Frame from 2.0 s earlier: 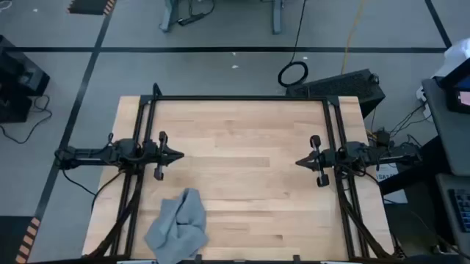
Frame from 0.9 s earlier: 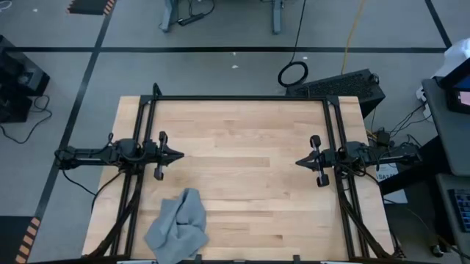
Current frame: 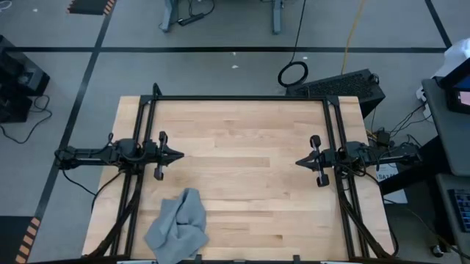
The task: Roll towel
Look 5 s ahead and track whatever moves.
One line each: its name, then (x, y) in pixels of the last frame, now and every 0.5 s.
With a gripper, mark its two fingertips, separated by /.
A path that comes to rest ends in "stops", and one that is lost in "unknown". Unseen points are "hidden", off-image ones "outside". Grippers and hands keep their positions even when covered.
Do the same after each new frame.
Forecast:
blue-grey towel: (178, 227) (178, 227) (178, 227) (178, 227) (178, 227) (178, 227) (178, 227) (178, 227) (178, 227) (193, 212) (224, 183)
robot's left gripper: (184, 155)/(184, 157) (184, 155)/(184, 157) (184, 155)/(184, 157) (184, 155)/(184, 157) (184, 154)/(184, 155) (172, 142)/(172, 143) (170, 138)/(170, 139) (175, 171)/(176, 176) (186, 192)/(186, 201) (202, 185)/(202, 186) (228, 170)/(228, 170)

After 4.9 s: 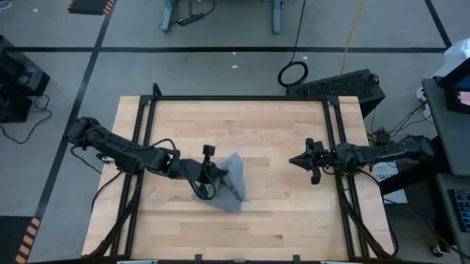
blue-grey towel: (222, 184) (229, 181) (236, 179) (237, 179) (237, 178) (239, 175) (240, 170) (241, 174) (242, 177) (243, 180) (239, 183)
robot's left gripper: (228, 172)/(228, 173) (230, 164)/(230, 168) (237, 166)/(237, 174) (221, 192)/(220, 202) (210, 190)/(209, 198) (220, 169)/(220, 170) (213, 138)/(213, 138) (202, 136)/(202, 137) (202, 139)/(202, 140) (196, 146)/(196, 147) (193, 139)/(195, 143)
robot's right gripper: (289, 160)/(289, 160) (283, 163)/(283, 162) (280, 180)/(279, 176) (269, 185)/(269, 181) (268, 188)/(268, 184) (266, 188)/(265, 183) (257, 195)/(257, 191) (250, 191)/(250, 187) (263, 196)/(263, 195) (289, 193)/(289, 193) (296, 201)/(296, 199)

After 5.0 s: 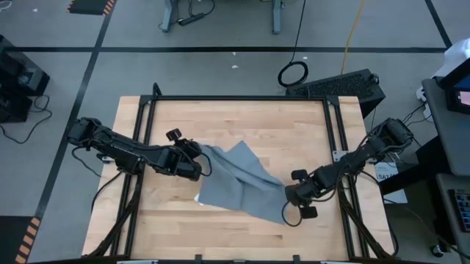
robot's left gripper: (193, 139)/(195, 143) (202, 166)/(206, 178) (213, 205)/(213, 219) (211, 212)/(211, 224) (201, 211)/(201, 211) (198, 205)/(198, 208) (196, 191)/(200, 206) (205, 155)/(212, 168) (215, 146)/(218, 157) (216, 141)/(218, 151) (215, 148)/(215, 153)
robot's right gripper: (296, 201)/(296, 199) (284, 218)/(283, 213) (280, 229)/(278, 219) (280, 226)/(279, 223) (291, 216)/(290, 216) (292, 207)/(292, 206) (294, 214)/(294, 203) (261, 160)/(264, 150) (255, 155)/(259, 148) (255, 174)/(257, 166) (256, 184)/(258, 176)

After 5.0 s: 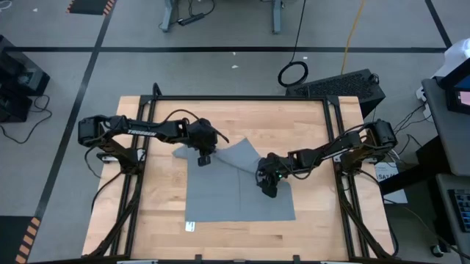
blue-grey towel: (234, 186) (234, 186) (232, 184) (230, 182) (230, 183) (226, 180) (226, 174) (226, 171) (227, 170) (228, 164) (229, 156)
robot's left gripper: (215, 148)/(215, 153) (213, 149)/(213, 159) (222, 149)/(222, 149) (223, 141)/(223, 142) (219, 146)/(219, 146) (216, 131)/(216, 132) (213, 121)/(215, 126) (204, 146)/(207, 158) (196, 208)/(194, 220) (189, 218)/(187, 227) (197, 205)/(197, 206)
robot's right gripper: (256, 184)/(258, 176) (256, 185)/(257, 176) (257, 186)/(258, 177) (255, 168)/(258, 158) (259, 174)/(262, 164) (274, 204)/(274, 194) (281, 198)/(282, 190) (281, 194)/(281, 194) (279, 191)/(279, 191) stops

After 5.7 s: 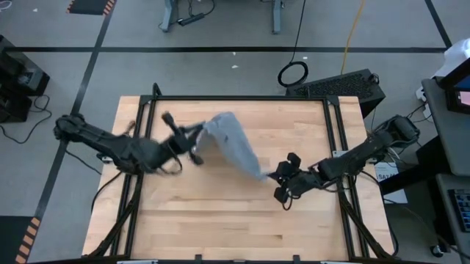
robot's left gripper: (206, 120)/(206, 120) (198, 77)/(198, 78) (206, 90)/(206, 90) (219, 110)/(219, 110) (230, 116)/(230, 116) (230, 116)/(230, 116) (231, 115)/(231, 116) (232, 114)/(233, 114) (234, 120)/(234, 121) (238, 122)/(238, 122) (239, 130)/(239, 130)
robot's right gripper: (269, 176)/(269, 175) (257, 142)/(257, 142) (254, 171)/(255, 170) (264, 165)/(269, 160) (244, 158)/(251, 145) (253, 170)/(255, 165) (251, 174)/(251, 174) (246, 190)/(246, 190) (247, 161)/(249, 156) (238, 155)/(240, 146) (258, 139)/(258, 139)

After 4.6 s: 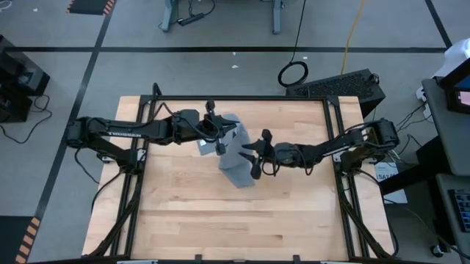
blue-grey towel: (230, 148) (237, 147) (241, 144) (241, 143) (241, 143) (242, 143) (244, 143) (244, 143) (244, 143) (244, 155) (245, 180)
robot's left gripper: (239, 122)/(239, 123) (239, 135)/(239, 136) (234, 160)/(235, 169) (216, 158)/(216, 168) (219, 157)/(219, 164) (219, 152)/(219, 153) (226, 144)/(226, 144) (227, 146)/(227, 146) (227, 146)/(227, 146) (229, 157)/(229, 157) (194, 167)/(194, 168)
robot's right gripper: (239, 152)/(240, 147) (262, 135)/(262, 135) (270, 134)/(271, 134) (271, 134)/(271, 134) (270, 136)/(270, 136) (276, 139)/(277, 138) (274, 165)/(275, 158) (257, 180)/(256, 172) (253, 171)/(253, 166) (266, 155)/(266, 154) (295, 149)/(295, 149)

